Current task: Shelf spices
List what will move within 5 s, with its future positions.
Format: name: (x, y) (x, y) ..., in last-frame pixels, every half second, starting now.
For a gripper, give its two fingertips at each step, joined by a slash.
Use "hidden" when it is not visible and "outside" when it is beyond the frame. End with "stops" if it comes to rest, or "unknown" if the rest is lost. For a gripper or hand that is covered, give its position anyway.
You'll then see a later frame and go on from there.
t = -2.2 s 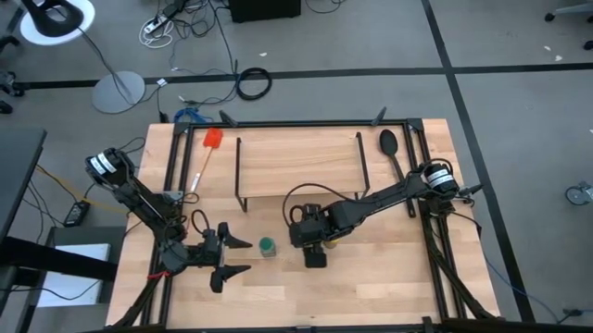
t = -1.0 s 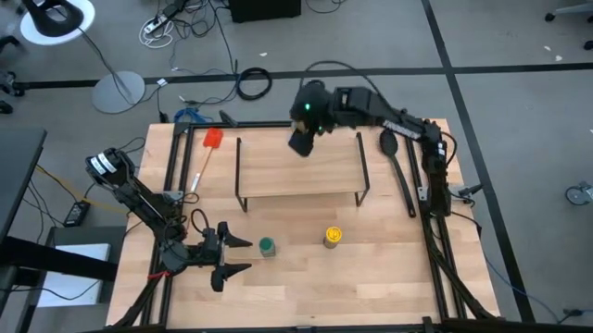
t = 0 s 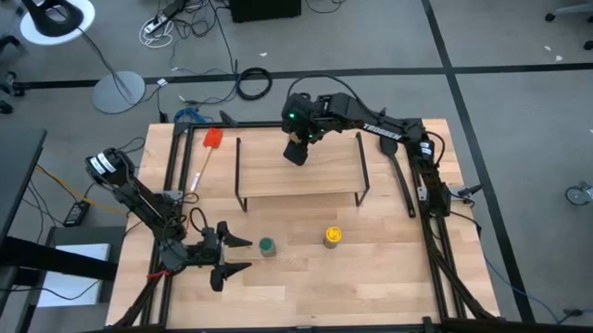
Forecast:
robot's right gripper: (291, 149)/(298, 135) (286, 152)/(293, 136) (290, 155)/(297, 139) (290, 154)/(298, 138) (289, 154)/(297, 137) (296, 148)/(303, 128) (326, 209)/(328, 185) (327, 233)/(327, 212) (331, 239)/(332, 215) (338, 247)/(339, 223) (332, 248)/(333, 226)

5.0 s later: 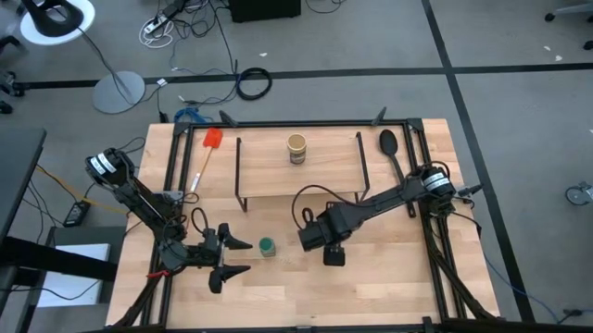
yellow-lidded spice jar: hidden hidden (313, 222) (317, 152) hidden hidden hidden (332, 149) stops
robot's left gripper: (252, 247)/(250, 268) (252, 247)/(250, 268) (252, 247)/(250, 268) (252, 247)/(250, 268) (252, 247)/(251, 268) (252, 247)/(251, 268) (252, 247)/(251, 268) (252, 247)/(251, 268) (252, 247)/(251, 268) (252, 245)/(251, 265) (263, 231)/(267, 249)
robot's right gripper: (332, 248)/(333, 226) (332, 250)/(332, 236) (320, 227)/(320, 212) (320, 158)/(325, 145) (325, 143)/(332, 133) (330, 152)/(337, 141) (332, 155)/(338, 144) (332, 160)/(340, 145) (330, 158)/(337, 141) (324, 141)/(331, 120) (347, 175)/(353, 148)

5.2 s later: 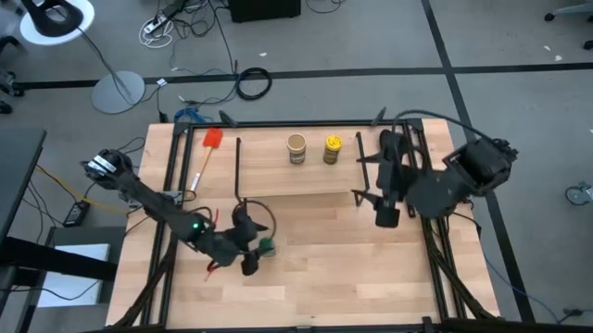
green-lidded spice jar: (267, 247) (267, 247) (267, 247) (267, 247) (269, 249) (269, 235) hidden hidden (259, 154) stops
robot's left gripper: (269, 230)/(273, 249) (255, 214)/(260, 237) (258, 224)/(262, 247) (266, 232)/(269, 255) (271, 241)/(271, 257) (274, 240)/(273, 253) (260, 175)/(262, 189) (256, 143)/(257, 156) (259, 147)/(260, 158) (257, 142)/(259, 157) (257, 138)/(259, 156)
robot's right gripper: (352, 189)/(357, 161) (357, 207)/(361, 179) (354, 216)/(356, 189) (354, 217)/(356, 191) (354, 217)/(356, 191) (353, 217)/(356, 191) (353, 218)/(355, 191) (354, 223)/(357, 196) stops

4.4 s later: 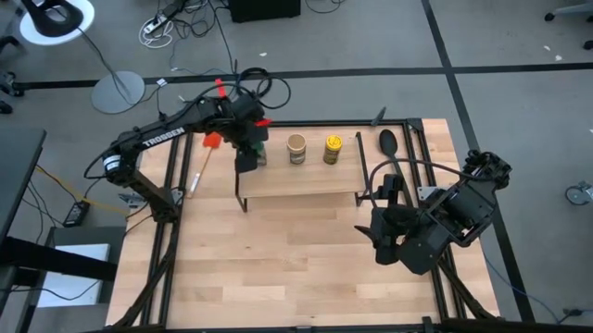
robot's left gripper: (258, 144)/(259, 157) (257, 140)/(259, 157) (249, 131)/(252, 150) (236, 119)/(241, 140) (165, 112)/(171, 132) (150, 142)/(152, 145) (168, 156)/(168, 156) (203, 166)/(203, 166) (214, 172)/(214, 172) (215, 172)/(215, 172) (210, 169)/(210, 169)
robot's right gripper: (356, 226)/(358, 200) (356, 226)/(358, 199) (353, 222)/(356, 196) (349, 205)/(355, 179) (366, 175)/(370, 164) (401, 143)/(401, 143) (411, 146)/(411, 146) (387, 198)/(387, 198) (383, 204)/(383, 204) (372, 200)/(372, 200) (364, 191)/(364, 191)

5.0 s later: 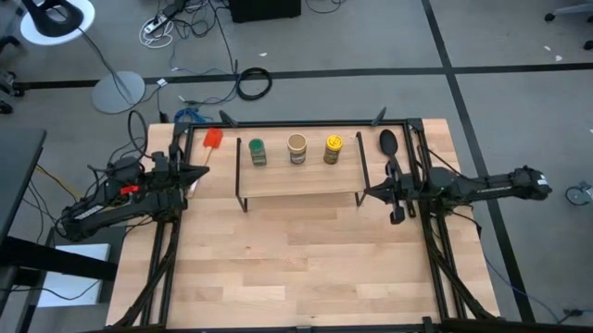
robot's left gripper: (210, 169)/(210, 169) (210, 167)/(210, 167) (210, 167)/(210, 167) (228, 171)/(228, 171) (230, 176)/(230, 176) (231, 178)/(231, 178) (233, 187)/(233, 187) stops
robot's right gripper: (364, 191)/(364, 191) (363, 188)/(363, 188) (364, 188)/(364, 188) (363, 189)/(363, 189) (363, 187)/(363, 187) (364, 179)/(364, 179) (364, 184)/(364, 184) stops

